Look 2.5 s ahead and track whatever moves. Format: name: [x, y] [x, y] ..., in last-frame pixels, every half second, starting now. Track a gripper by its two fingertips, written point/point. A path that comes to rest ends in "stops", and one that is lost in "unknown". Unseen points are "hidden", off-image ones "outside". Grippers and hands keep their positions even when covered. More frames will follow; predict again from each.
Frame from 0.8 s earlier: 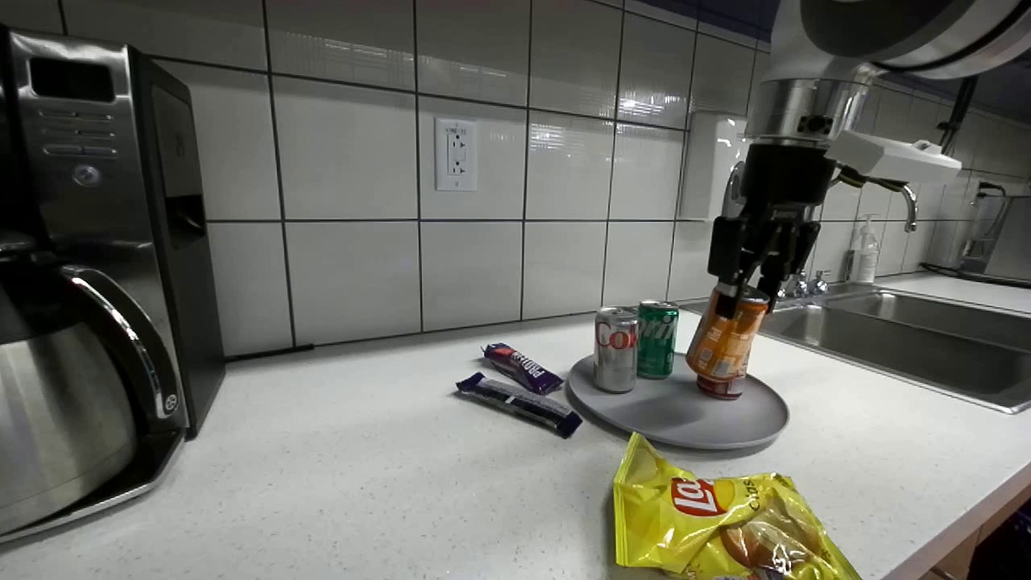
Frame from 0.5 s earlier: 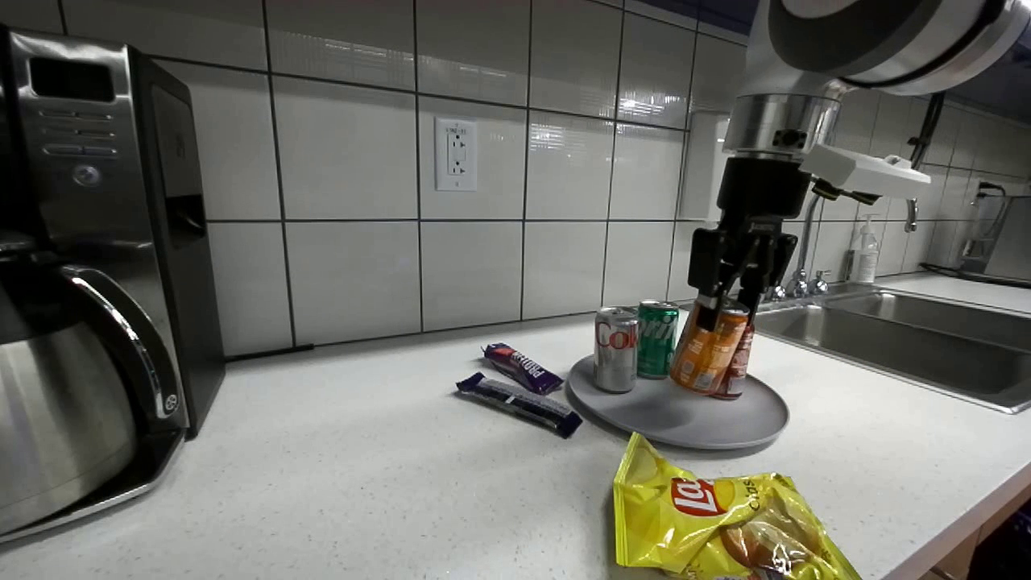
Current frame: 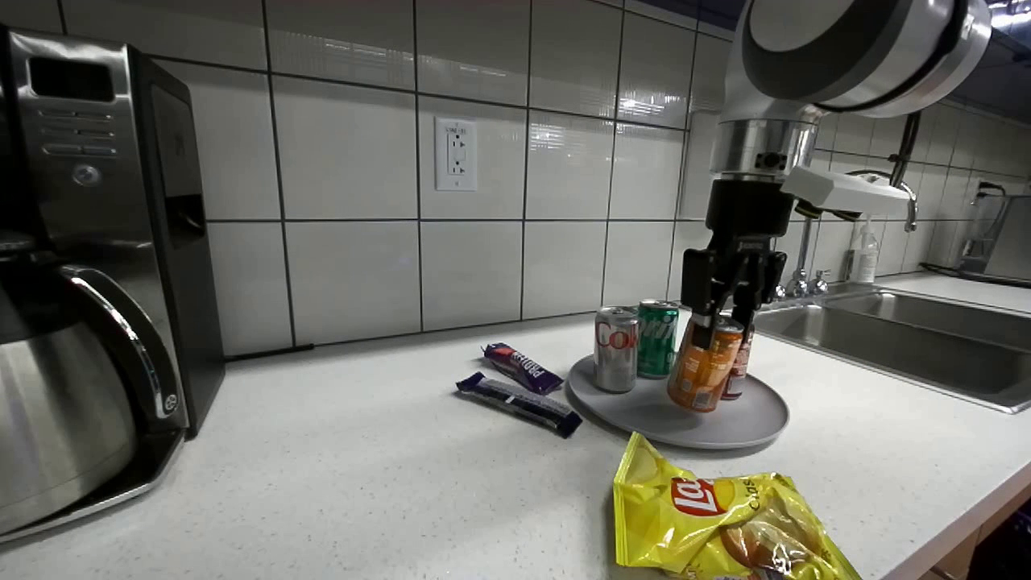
gripper: [734, 340]/[704, 347] [730, 346]/[700, 354] [731, 330]/[687, 340] [728, 300]/[684, 308] [754, 286]/[713, 300] [788, 275]/[747, 290]

